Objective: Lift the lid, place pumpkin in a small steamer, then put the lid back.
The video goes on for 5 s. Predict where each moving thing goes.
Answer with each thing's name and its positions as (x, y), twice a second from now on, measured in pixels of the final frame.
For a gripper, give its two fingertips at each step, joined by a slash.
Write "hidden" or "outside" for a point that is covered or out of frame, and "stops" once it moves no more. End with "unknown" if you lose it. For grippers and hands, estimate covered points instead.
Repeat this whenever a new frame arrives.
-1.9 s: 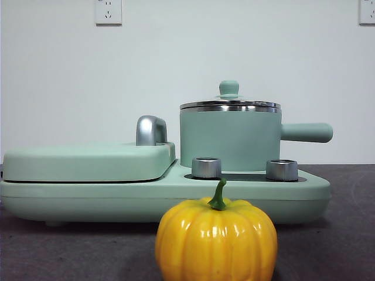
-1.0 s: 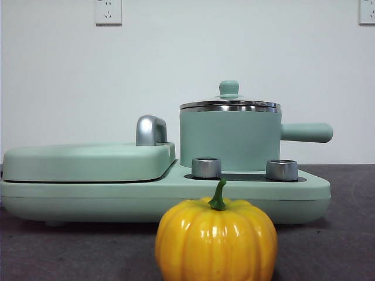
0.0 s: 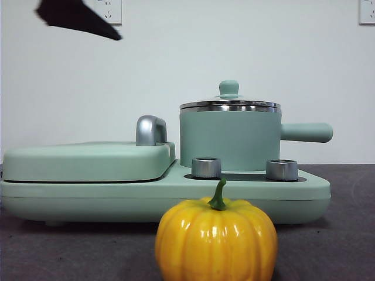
glass lid with green knob: (230, 98) (230, 98) (230, 98) (230, 98) (230, 98) (230, 97) (214, 50) (168, 15) (119, 4) (101, 3) (96, 3)
left gripper: (121, 39)/(155, 0) (184, 46)/(220, 18) (212, 73)/(248, 57) (221, 92)/(256, 81) (225, 94)/(248, 89) (227, 93)/(243, 90) (210, 41)/(228, 34) outside outside outside outside
right gripper: outside outside outside outside outside outside outside outside (260, 33)/(322, 96) (209, 123)/(287, 158) (162, 209)/(254, 215)

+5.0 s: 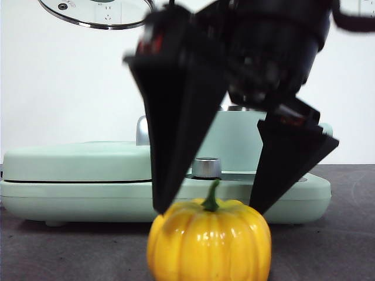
yellow pumpkin: (209, 242) (216, 242) (213, 239) (198, 131) (223, 63) (225, 87) (229, 121) hidden hidden hidden hidden
right gripper: (160, 212)/(253, 217) (156, 267)/(255, 241) (160, 272)/(249, 242) (152, 142)/(237, 138) (191, 66)/(253, 74) (201, 92)/(249, 93) (206, 125)/(251, 126) (204, 137)/(247, 138) (200, 138)/(246, 139) (198, 111)/(242, 115) outside

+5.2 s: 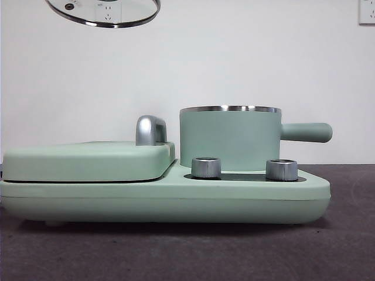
glass lid with green knob: (103, 2) (139, 12) (192, 38) (225, 67) (228, 82) (229, 94) (230, 98) stops
left gripper: outside outside (185, 27)/(203, 18) (219, 58)/(238, 51) (225, 73)/(242, 68) (226, 87)/(243, 83) (225, 95)/(247, 89) (201, 72)/(232, 63) (146, 11)/(179, 0) outside outside

